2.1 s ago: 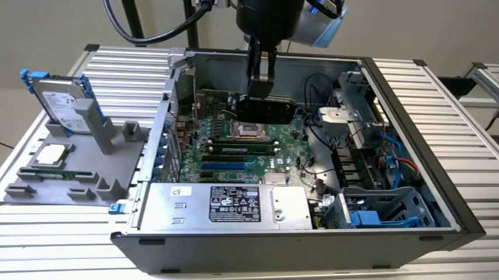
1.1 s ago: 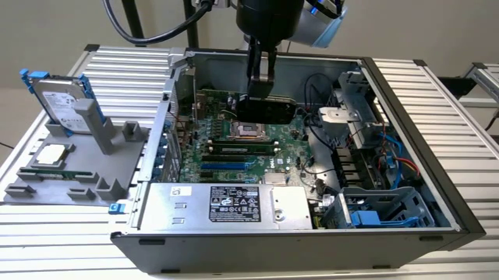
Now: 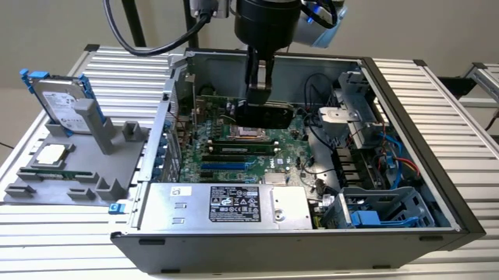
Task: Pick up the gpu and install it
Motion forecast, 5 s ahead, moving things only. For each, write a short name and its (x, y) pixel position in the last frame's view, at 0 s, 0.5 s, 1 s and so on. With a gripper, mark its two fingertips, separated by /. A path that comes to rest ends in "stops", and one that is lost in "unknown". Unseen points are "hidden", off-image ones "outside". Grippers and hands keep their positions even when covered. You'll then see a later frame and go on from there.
graphics card with black cooler: (246, 114) (244, 117) (243, 121) (242, 125) (240, 129) (239, 132) (238, 136) (236, 139) (232, 142) (228, 144) (224, 147)
gripper: (251, 110)/(251, 110) (250, 114)/(250, 114) (249, 118)/(249, 118) (249, 122)/(249, 122) (249, 126)/(249, 126) (248, 129)/(248, 129) (247, 132)/(247, 132) (244, 136)/(244, 136) (241, 139)/(241, 139) (235, 142)/(235, 142) (232, 144)/(232, 144)

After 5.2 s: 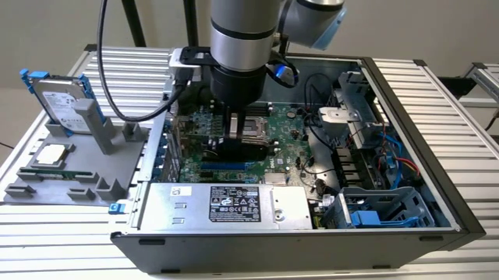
gripper: (231, 145)/(231, 145) (230, 147)/(230, 147) (228, 150)/(228, 150) stops

